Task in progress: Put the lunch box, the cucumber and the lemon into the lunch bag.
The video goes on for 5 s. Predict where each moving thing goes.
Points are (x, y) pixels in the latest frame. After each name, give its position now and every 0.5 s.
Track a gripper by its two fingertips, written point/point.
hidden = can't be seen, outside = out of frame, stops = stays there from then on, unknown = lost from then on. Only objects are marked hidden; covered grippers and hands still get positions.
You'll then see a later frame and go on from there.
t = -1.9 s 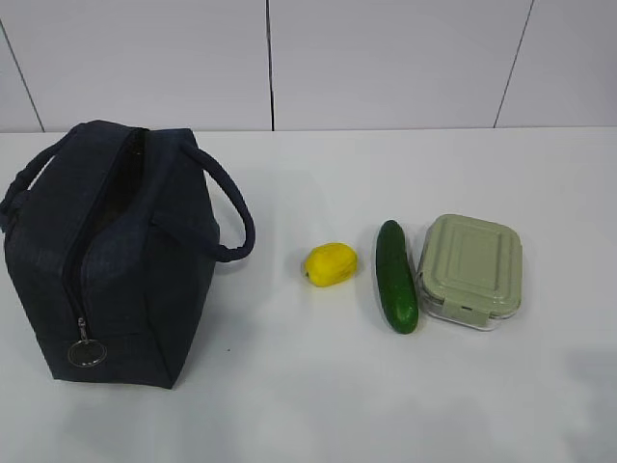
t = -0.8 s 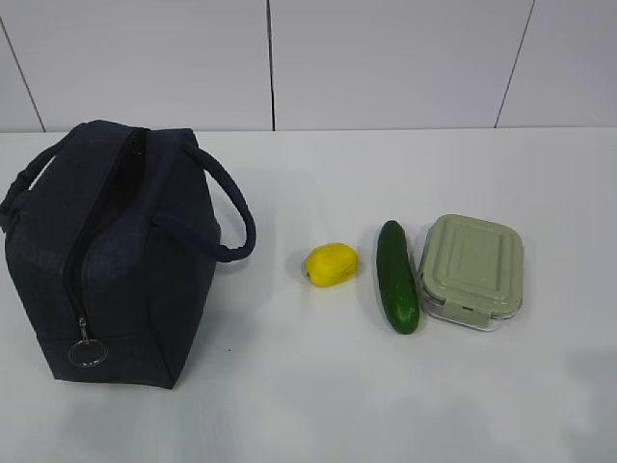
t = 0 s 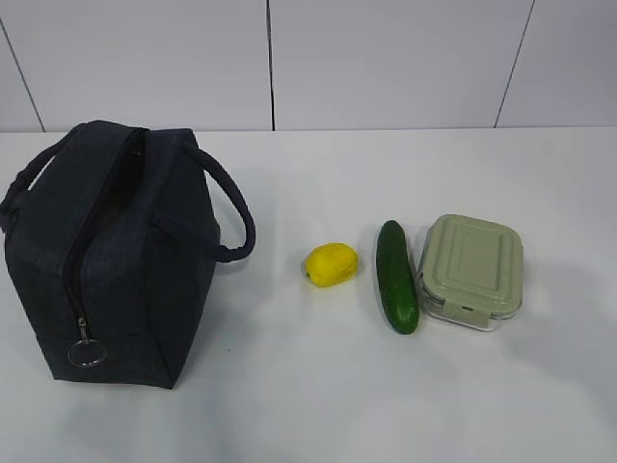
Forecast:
robot's right gripper: outside outside (549, 259)/(592, 268) (500, 240)/(534, 255) (523, 232)/(543, 256) (536, 240)/(550, 265) (545, 246)/(558, 271) (547, 248)/(563, 274) (531, 266)/(545, 296) (509, 264)/(523, 290) (507, 257)/(520, 283)

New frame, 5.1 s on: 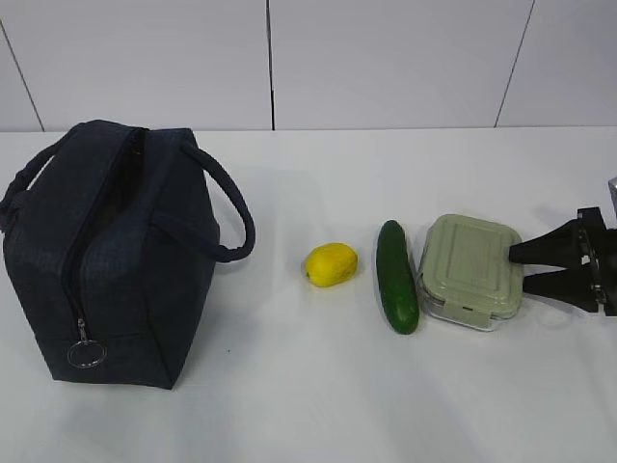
robot's right gripper: (506, 257)/(520, 283) (491, 263)/(505, 287) (484, 260)/(495, 286) (484, 260)/(495, 285) (484, 261)/(495, 285) (484, 264)/(494, 285) (484, 266)/(494, 286) (484, 266)/(494, 286) (484, 267)/(493, 286) (485, 262)/(494, 282) (489, 258)/(500, 277)

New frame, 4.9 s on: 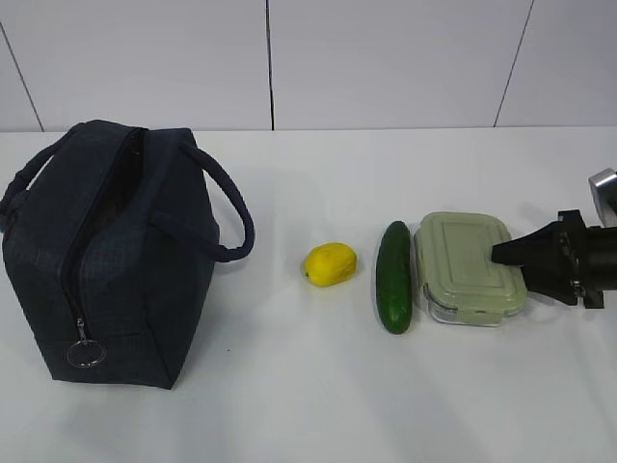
navy lunch bag: (120, 254) (120, 254) (120, 254) (120, 254) (120, 254) (120, 254) (125, 253) (139, 251) (152, 248) (171, 234) (192, 217)
green-lidded lunch box: (470, 268) (470, 273) (472, 274) (478, 258) (487, 223) (457, 182) (386, 155) (350, 134) (314, 112) (313, 118) (319, 130)
robot's left gripper: outside outside outside outside outside outside outside (34, 210)/(56, 203) (101, 215)/(102, 215) (172, 182)/(173, 182) (199, 168)/(200, 168)
robot's right gripper: (489, 257)/(499, 275) (489, 262)/(500, 281) (490, 264)/(501, 284) (496, 248)/(507, 268) (509, 210)/(520, 232) (480, 166)/(492, 191) (397, 138)/(408, 165) (360, 113)/(369, 143) (340, 98)/(348, 132) (323, 87)/(332, 122) (325, 97)/(337, 129)

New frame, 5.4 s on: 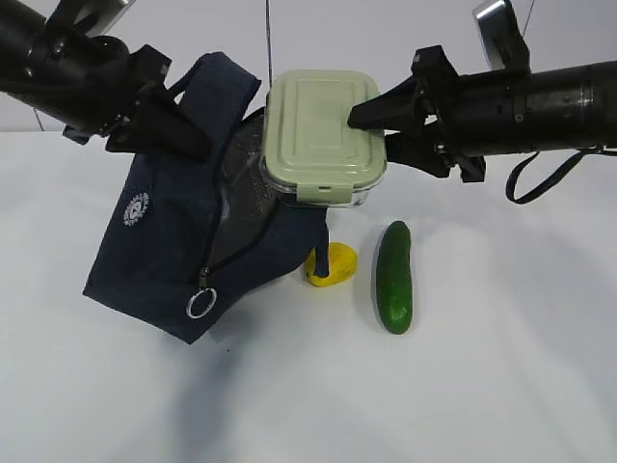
navy lunch bag: (206, 205) (229, 193) (228, 185) (233, 198) (237, 217) (238, 224) (239, 227) (240, 228) (248, 231) (264, 232) (281, 233)
green-lidded lunch box: (323, 138) (272, 177) (247, 172) (237, 183) (237, 198) (242, 218) (251, 244) (253, 246) (261, 249) (273, 255) (285, 261)
yellow lemon: (331, 264) (331, 264) (331, 264) (329, 268) (330, 274) (337, 280) (345, 284) (349, 288) (353, 297) (361, 300) (370, 302)
robot's left gripper: (212, 155)/(213, 155) (233, 139)/(234, 139) (244, 119)/(244, 118) (255, 150)/(256, 150) (261, 167)/(261, 167) (262, 167)/(262, 167) (263, 167)/(263, 166) (264, 169)/(265, 169) (267, 169)/(268, 169) (274, 160)/(274, 160) (275, 151)/(275, 150)
robot's right gripper: (342, 125)/(359, 149) (283, 163)/(303, 186) (245, 159)/(265, 183) (250, 181)/(270, 202) (245, 196)/(265, 216) (245, 206)/(266, 225) (241, 203)/(262, 224) (237, 204)/(257, 224) (251, 195)/(275, 209) (293, 173)/(320, 183) (335, 177)/(364, 181)

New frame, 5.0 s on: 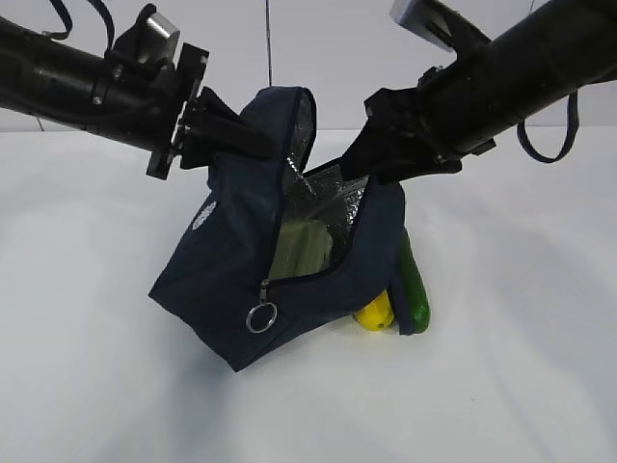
navy lunch bag: (281, 233) (250, 238) (219, 243) (206, 247) (200, 249) (199, 250) (199, 250) (199, 250) (204, 249) (219, 244) (227, 241)
green cucumber: (405, 276) (405, 276) (405, 276) (405, 276) (405, 276) (405, 276) (406, 277) (406, 257) (371, 187) (290, 119) (247, 177)
robot's left gripper: (275, 151)/(275, 150) (206, 171)/(207, 170) (165, 213)/(166, 213) (147, 232)/(148, 232) (142, 238)/(143, 237) (141, 239)/(142, 238) (141, 239)/(142, 238) (141, 238)/(142, 238) (135, 238)/(136, 237) (173, 204)/(174, 204) (185, 185)/(186, 185)
robot's right gripper: (335, 177)/(364, 181) (378, 200)/(410, 199) (414, 207)/(450, 204) (404, 246)/(444, 245) (371, 225)/(414, 226) (368, 255)/(409, 255) (373, 263)/(409, 262) (384, 266)/(407, 265) (361, 172)/(384, 174) (265, 96)/(287, 111) (218, 153)/(242, 167)

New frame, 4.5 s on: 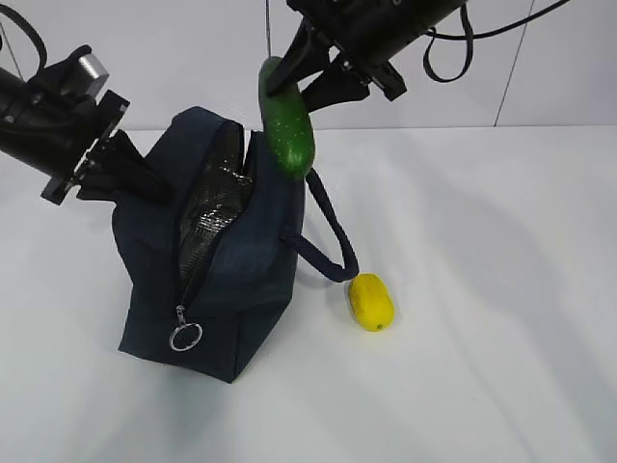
navy lunch bag: (220, 244) (227, 241) (231, 239) (225, 240) (216, 243) (214, 245) (210, 246) (207, 247) (198, 251) (192, 253) (191, 254)
green cucumber: (286, 118) (246, 180) (231, 211) hidden hidden hidden hidden hidden hidden hidden hidden
robot's left gripper: (174, 204)/(174, 203) (186, 185)/(186, 184) (189, 178)/(190, 177) (186, 185)/(186, 184) (168, 206)/(168, 205) (161, 210)/(162, 210) (156, 219)/(157, 219) (155, 224)/(156, 223) (143, 236)/(143, 236) (126, 246)/(127, 246) (126, 247)/(126, 246)
robot's right gripper: (262, 96)/(284, 111) (219, 155)/(242, 169) (224, 188)/(248, 201) (216, 176)/(254, 197) (276, 115)/(308, 124) (351, 109)/(387, 110) (434, 202)/(473, 197) (430, 230)/(465, 222) (409, 259)/(442, 252) (375, 269)/(412, 265) (357, 281)/(399, 276)

